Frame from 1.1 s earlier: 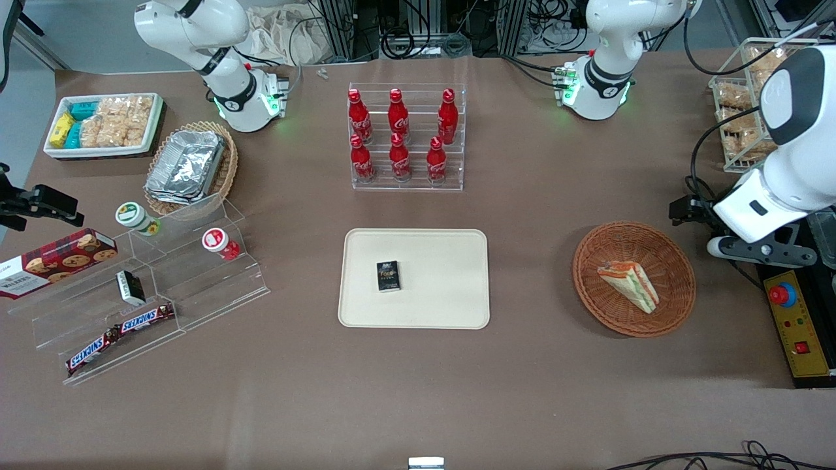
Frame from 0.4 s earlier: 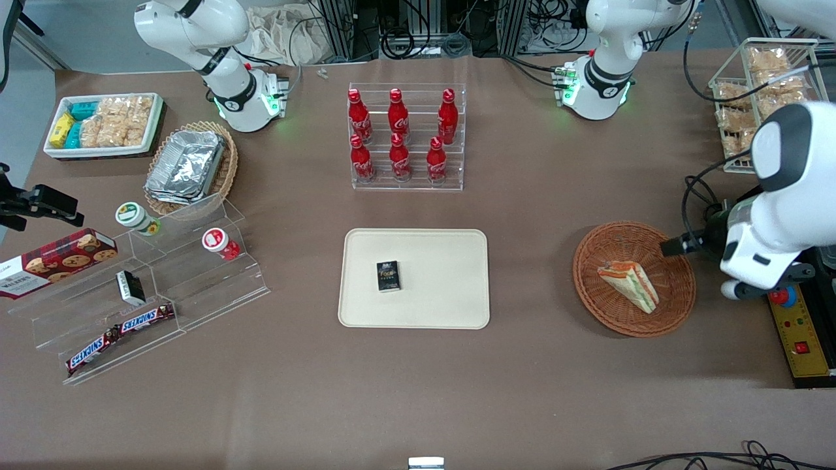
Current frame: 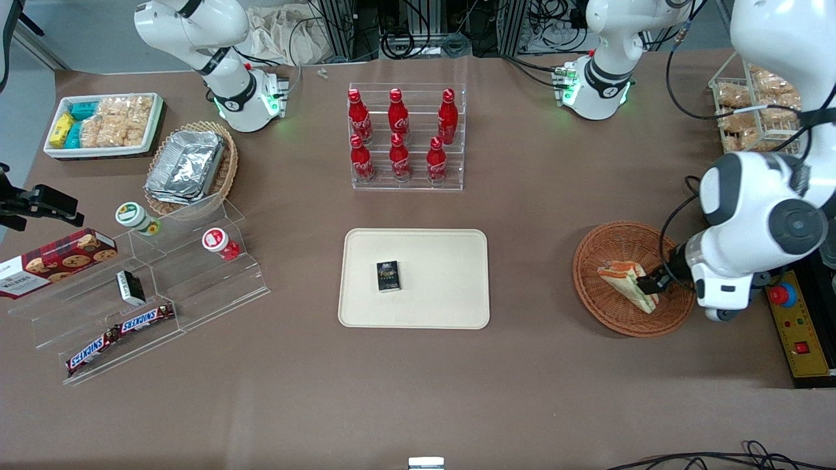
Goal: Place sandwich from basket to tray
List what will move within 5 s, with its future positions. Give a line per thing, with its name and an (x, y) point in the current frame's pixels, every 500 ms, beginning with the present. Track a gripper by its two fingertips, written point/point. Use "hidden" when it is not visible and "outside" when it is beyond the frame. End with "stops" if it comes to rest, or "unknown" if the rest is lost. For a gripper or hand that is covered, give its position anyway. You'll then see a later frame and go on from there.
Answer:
gripper: (648, 288)/(676, 262) (638, 293)/(660, 264) (632, 292)/(653, 262) (628, 293)/(644, 268) (635, 291)/(641, 281) (620, 286)/(625, 281) (512, 253)/(520, 252) (470, 249)/(477, 250) (468, 266)/(474, 266) (464, 268)/(493, 267) (512, 266)/(552, 259)

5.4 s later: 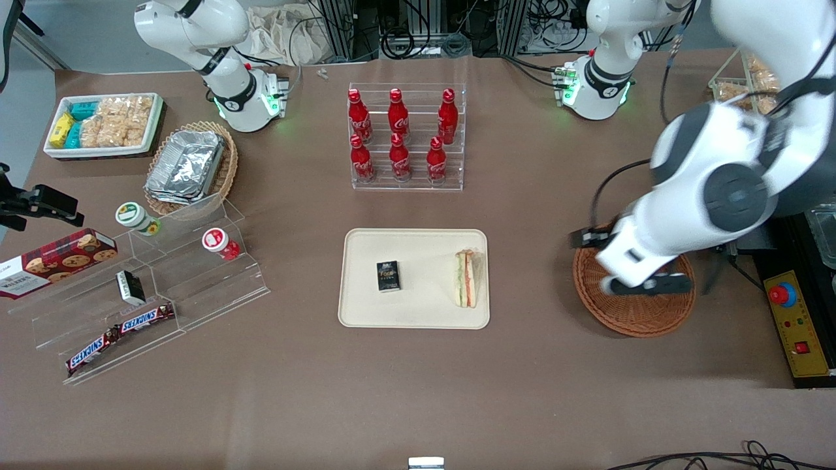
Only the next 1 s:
gripper: (584, 246)/(631, 244) (643, 213)/(694, 220) (653, 213)/(704, 221)

